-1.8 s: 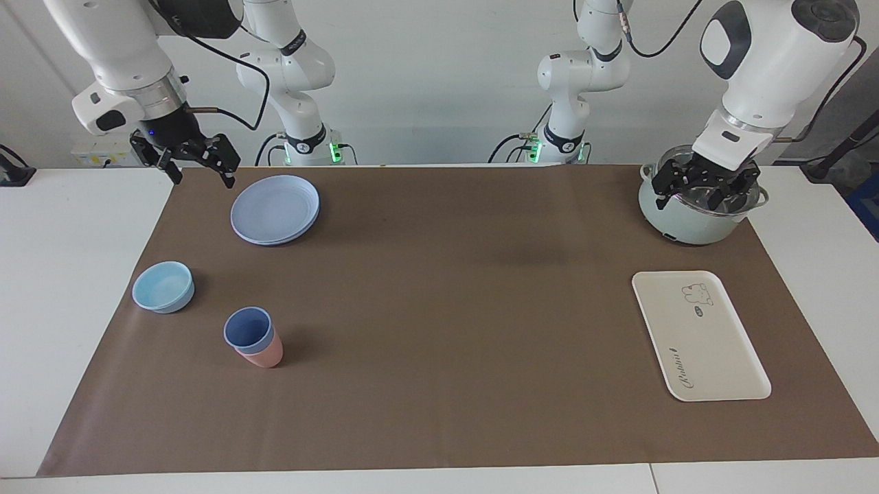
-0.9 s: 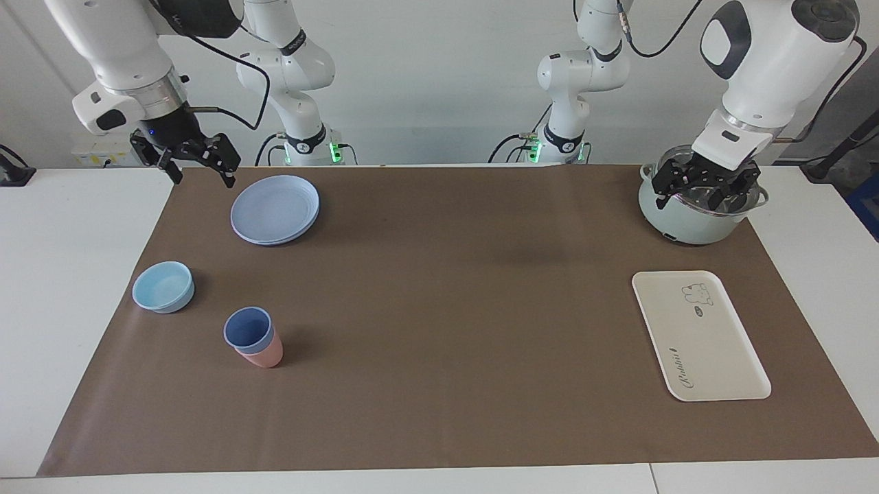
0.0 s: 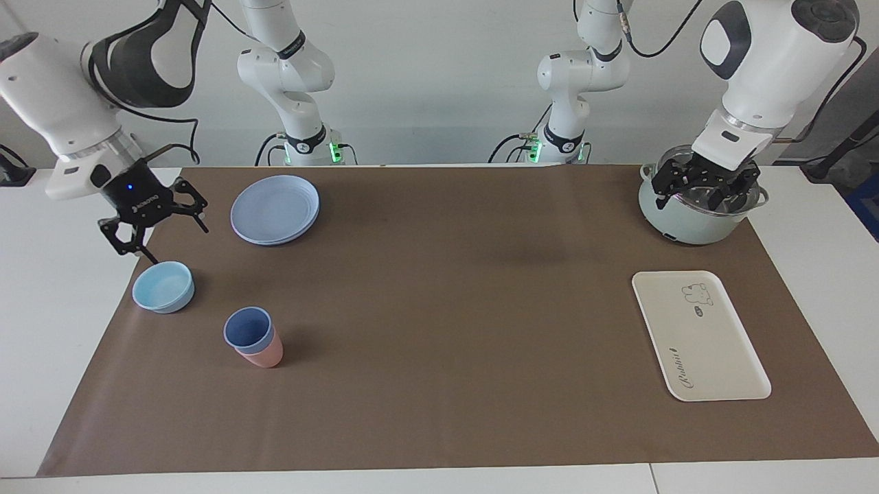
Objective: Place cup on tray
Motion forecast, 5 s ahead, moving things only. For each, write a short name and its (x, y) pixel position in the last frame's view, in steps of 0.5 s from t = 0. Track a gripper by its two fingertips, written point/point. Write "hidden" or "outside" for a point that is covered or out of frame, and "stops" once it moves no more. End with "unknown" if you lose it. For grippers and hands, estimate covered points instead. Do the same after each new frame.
blue cup: (253, 335) (253, 335) (253, 335) (253, 335) (253, 336) (254, 338) (255, 338) (256, 338) (256, 339) (278, 331) (327, 310)
pink cup: (258, 343) (258, 343) (258, 343) (258, 343) (259, 344) (260, 344) (260, 344) (262, 344) (261, 345) (281, 335) (326, 311)
robot's left gripper: (663, 205)/(711, 205) (663, 205)/(711, 205) (663, 205)/(711, 205) (663, 205)/(711, 205) (661, 204)/(709, 204) (659, 201)/(707, 202) (659, 201)/(707, 201) (660, 201)/(708, 202) (661, 204)/(710, 205) (663, 207)/(713, 208) (647, 218)/(690, 222)
robot's right gripper: (155, 258)/(202, 230) (194, 321)/(228, 286) (209, 342)/(239, 306) (225, 352)/(254, 315) (231, 356)/(261, 319) (240, 362)/(269, 325) (244, 364)/(273, 327) (253, 365)/(281, 328) (256, 366)/(281, 335) (260, 354)/(287, 321) (322, 328)/(352, 299)

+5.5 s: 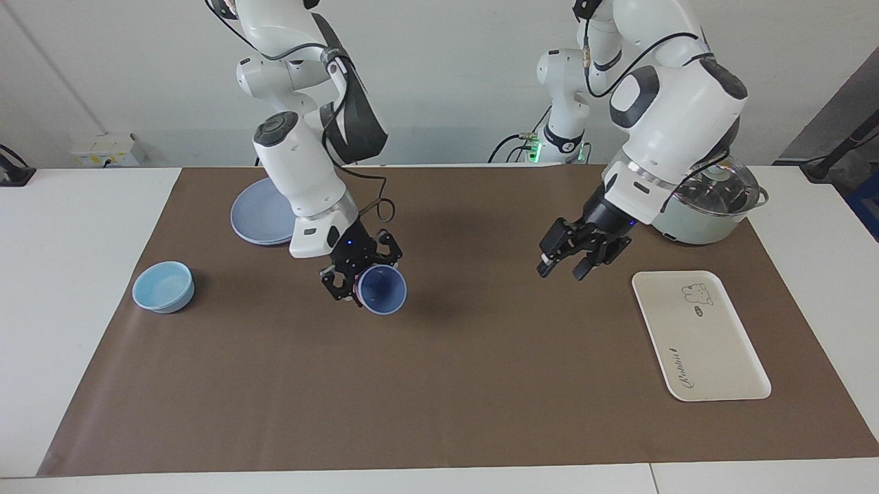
blue cup: (380, 288) (400, 279) (414, 270) (413, 270) (413, 271) (413, 272) (413, 271) (432, 279) (510, 307) (623, 337) (692, 347)
pink cup: (375, 285) (393, 277) (406, 269) (405, 270) (405, 270) (405, 270) (404, 270) (405, 270) (399, 271) (369, 284) (323, 303)
robot's left gripper: (543, 274)/(575, 277) (479, 308)/(505, 310) (450, 308)/(473, 309) (438, 290)/(460, 292) (426, 279)/(445, 281) (422, 272)/(438, 274) (429, 274)/(433, 274) (438, 277)/(442, 277) (530, 308)/(532, 308) (654, 337)/(657, 337) (747, 341)/(750, 341)
robot's right gripper: (361, 305)/(394, 282) (383, 289)/(415, 271) (388, 283)/(419, 267) (387, 284)/(418, 268) (387, 284)/(418, 268) (386, 284)/(418, 268) (385, 283)/(417, 267) (386, 283)/(418, 267) (384, 284)/(416, 268) (350, 302)/(384, 283) (296, 324)/(332, 299)

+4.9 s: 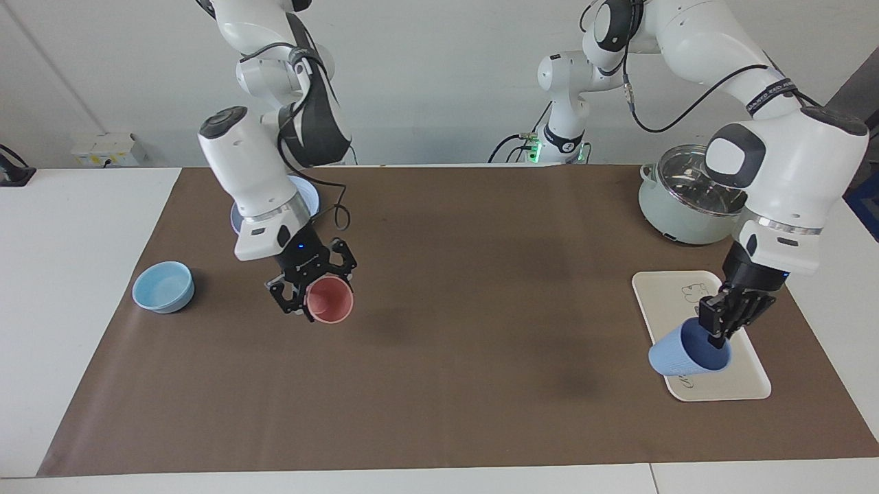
blue cup: (689, 349) (700, 344) (711, 340) (720, 337) stops
pink cup: (330, 298) (303, 316) (275, 334) (253, 349) (258, 344) stops
robot's left gripper: (716, 343)/(720, 343) (783, 330)/(786, 329) (750, 334)/(753, 333) (740, 336)/(751, 334) (733, 330)/(768, 328) (684, 304)/(724, 304) (655, 255)/(699, 256) (640, 209)/(688, 209) (642, 188)/(690, 188) (648, 184)/(696, 183) (654, 187)/(704, 186)
robot's right gripper: (314, 319)/(349, 295) (252, 341)/(289, 313) (247, 366)/(281, 336) (244, 370)/(273, 339) (255, 363)/(282, 334) (251, 363)/(283, 329) (252, 360)/(283, 325) (242, 349)/(276, 314) (232, 328)/(272, 295) (211, 297)/(261, 276) (198, 230)/(248, 226)

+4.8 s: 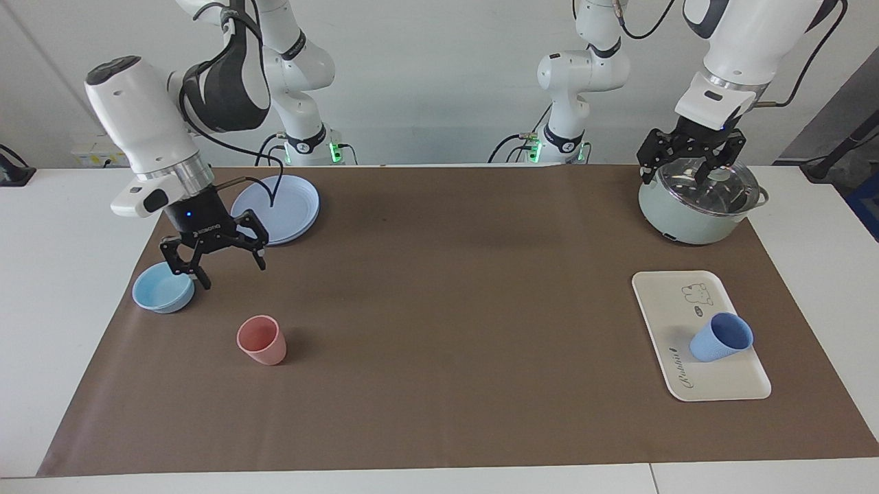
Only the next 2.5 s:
robot's left gripper: (654, 177)/(704, 176) (646, 194)/(694, 194) (645, 193)/(693, 193) (652, 194)/(702, 195) stops
robot's right gripper: (204, 261)/(256, 252) (172, 178)/(221, 179) (169, 167)/(220, 169) (176, 168)/(228, 169) stops

